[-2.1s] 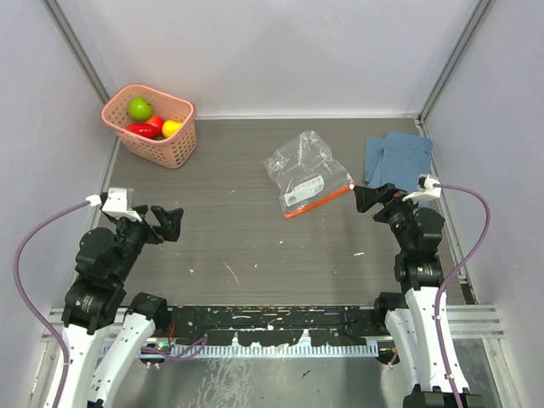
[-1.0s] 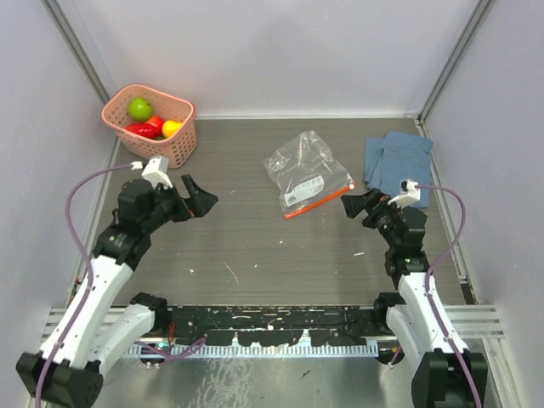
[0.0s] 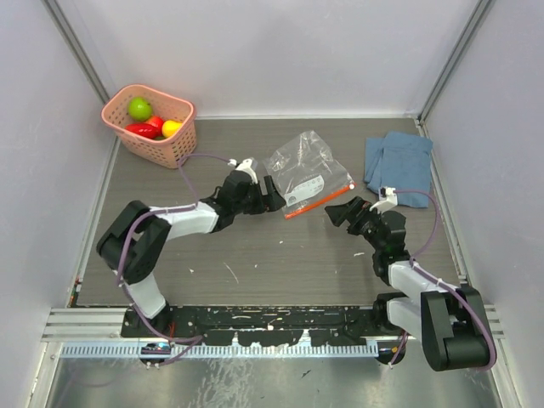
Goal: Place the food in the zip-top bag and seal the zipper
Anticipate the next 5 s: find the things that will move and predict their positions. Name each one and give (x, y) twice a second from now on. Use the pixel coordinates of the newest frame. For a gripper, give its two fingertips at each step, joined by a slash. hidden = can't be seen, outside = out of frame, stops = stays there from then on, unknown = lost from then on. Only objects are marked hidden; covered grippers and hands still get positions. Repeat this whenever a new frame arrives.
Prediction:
clear zip-top bag with orange zipper: (308, 174) (307, 173) (298, 173) (284, 175) (278, 178) (275, 180) stops
robot's left gripper: (265, 204)/(285, 201) (279, 199)/(293, 195) (287, 201)/(287, 201) (280, 196)/(280, 196) (275, 194)/(276, 193) (274, 194)/(274, 194) (274, 196)/(274, 196) stops
robot's right gripper: (326, 207)/(344, 213) (324, 208)/(342, 213) (324, 208)/(342, 212) (325, 204)/(341, 208) (318, 208)/(331, 213) (317, 201)/(328, 209) (315, 192)/(323, 201) (315, 187)/(322, 196) (313, 180)/(319, 189) (310, 180)/(315, 188) (309, 181)/(314, 189)

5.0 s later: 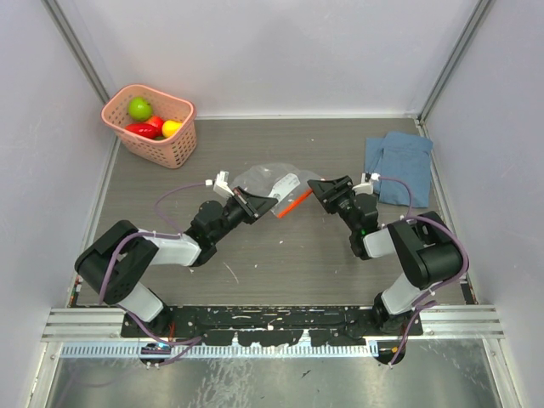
clear zip-top bag with orange zipper: (275, 184) (275, 186) (277, 188) (280, 187) (285, 183) (285, 187) (281, 189) (277, 191) (274, 193) (270, 196) (268, 198)
robot's left gripper: (276, 199)/(276, 199) (278, 203)/(278, 203) (280, 209)/(280, 208) (278, 212)/(280, 211) (263, 205)/(276, 205) (254, 202)/(272, 206) (275, 202)/(295, 208) (278, 200)/(294, 207) (282, 198)/(295, 205) (284, 202)/(286, 203) (283, 204)/(284, 205)
robot's right gripper: (309, 181)/(313, 189) (307, 177)/(311, 185) (301, 180)/(303, 187) (301, 183)/(301, 183) (301, 175)/(301, 175) (297, 179)/(298, 179) (293, 182)/(293, 182) (290, 183)/(290, 184) (288, 186)/(288, 186) (288, 186)/(288, 186) (287, 183)/(293, 185)

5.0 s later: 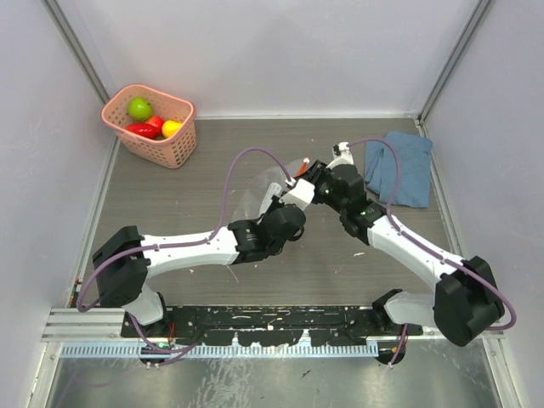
clear zip-top bag with orange zipper: (268, 198) (268, 199) (269, 200) (271, 199) (276, 196) (281, 196) (279, 196) (284, 191) (291, 192) (290, 194) (297, 192)
robot's left gripper: (283, 204)/(284, 205) (282, 205)/(283, 206) (283, 209)/(284, 209) (283, 208)/(284, 208) (269, 201)/(270, 202) (268, 200)/(280, 205) (267, 193)/(274, 196) (254, 190)/(256, 191) (263, 196)/(273, 198) (241, 177)/(267, 180) (202, 155)/(230, 154)
robot's right gripper: (288, 182)/(294, 185) (294, 188)/(303, 191) (290, 192)/(299, 196) (288, 201)/(294, 203) (306, 195)/(306, 195) (294, 193)/(294, 193) (298, 189)/(299, 189) (317, 184)/(318, 184) (315, 183)/(316, 183) (316, 183)/(316, 183) (318, 173)/(319, 173)

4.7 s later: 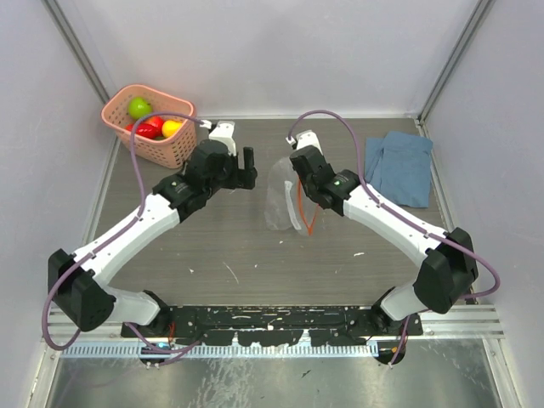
clear zip-top bag with orange zipper: (292, 196) (303, 188) (305, 188) (306, 189) (304, 191) (303, 192) (302, 194) stops
pink plastic basket: (150, 126) (150, 126) (151, 128) (155, 138) (160, 152) stops
green apple: (139, 108) (139, 108) hidden hidden hidden hidden (154, 138) (154, 138) (155, 137) stops
red pepper: (141, 131) (141, 131) hidden hidden hidden hidden (150, 159) stops
red tomato: (155, 125) hidden hidden hidden hidden hidden (168, 151) stops
yellow lemon: (172, 129) hidden hidden hidden hidden hidden (184, 161) stops
dark green avocado: (159, 142) hidden hidden hidden hidden hidden (166, 174) stops
robot's left gripper: (227, 169)/(255, 171) (179, 140)/(207, 137) (166, 139)/(192, 136) (175, 154)/(199, 150) (178, 173)/(202, 166) (162, 169)/(189, 160) (136, 146)/(165, 136) (136, 142)/(162, 132) (142, 144)/(167, 134) stops
robot's right gripper: (316, 180)/(317, 180) (319, 167)/(320, 166) (320, 169)/(321, 169) (319, 172)/(320, 172) (318, 174)/(319, 173) (318, 176)/(319, 175) (317, 176)/(318, 176) (317, 176)/(317, 176) stops

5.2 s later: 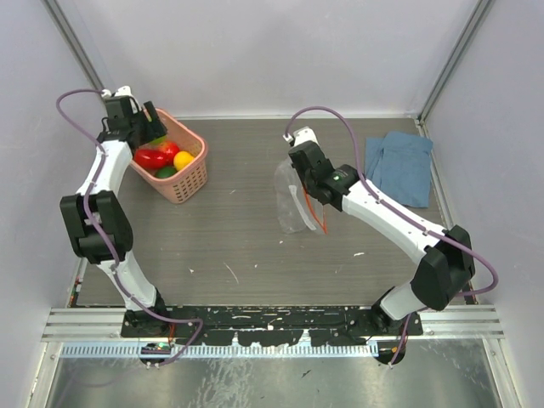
clear zip-top bag with orange zipper: (299, 197) (316, 192) (308, 197) (300, 199) (291, 198) (291, 199) (291, 200) (294, 198) (298, 196) (300, 194) (299, 191)
green apple: (155, 133) (163, 133) (195, 158) (217, 175) (233, 188) (235, 193) (235, 197) (226, 195) (215, 192) (216, 193) (225, 196)
robot's left gripper: (143, 138)/(164, 129) (153, 141)/(172, 130) (186, 161)/(203, 152) (214, 189)/(230, 183) (228, 194)/(243, 189) (228, 197)/(243, 192) (228, 201)/(244, 196) (210, 197)/(226, 189) (206, 199)/(223, 191) (206, 198)/(223, 191) (217, 203)/(233, 196)
robot's right gripper: (315, 178)/(316, 178) (326, 170)/(326, 170) (305, 181)/(306, 180) (283, 189)/(283, 189) (275, 189)/(277, 188) (276, 189)/(282, 186) (280, 197)/(285, 194) (272, 214)/(282, 207) (275, 221)/(286, 212) (284, 213)/(286, 212) (282, 206)/(283, 205)

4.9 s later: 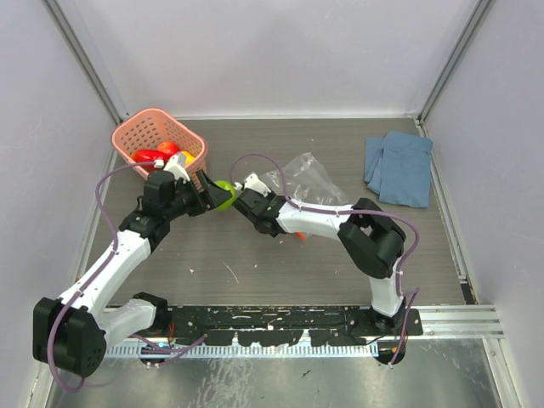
clear zip-top bag with orange zipper: (301, 192) (291, 185) (277, 189) (271, 189) (264, 192) (262, 194) (259, 198) (259, 204) stops
green apple: (222, 196) (237, 201) (246, 203) (239, 207) (234, 205) (235, 196) (236, 195) (234, 203) (237, 206) (235, 203) (233, 202)
robot's left gripper: (213, 201)/(230, 194) (229, 206)/(245, 200) (239, 208)/(254, 203) (230, 213)/(248, 207) (221, 207)/(240, 202) (229, 200)/(243, 196) (231, 198)/(243, 194) (227, 207)/(241, 202) (231, 210)/(249, 207) (227, 209)/(248, 206) (226, 208)/(247, 204)
robot's right gripper: (284, 209)/(284, 208) (277, 201)/(278, 200) (267, 199)/(267, 199) (259, 197)/(260, 197) (262, 194)/(263, 194) (259, 198)/(259, 197) (254, 200)/(254, 200) (249, 203)/(250, 202) (246, 201)/(247, 201) stops

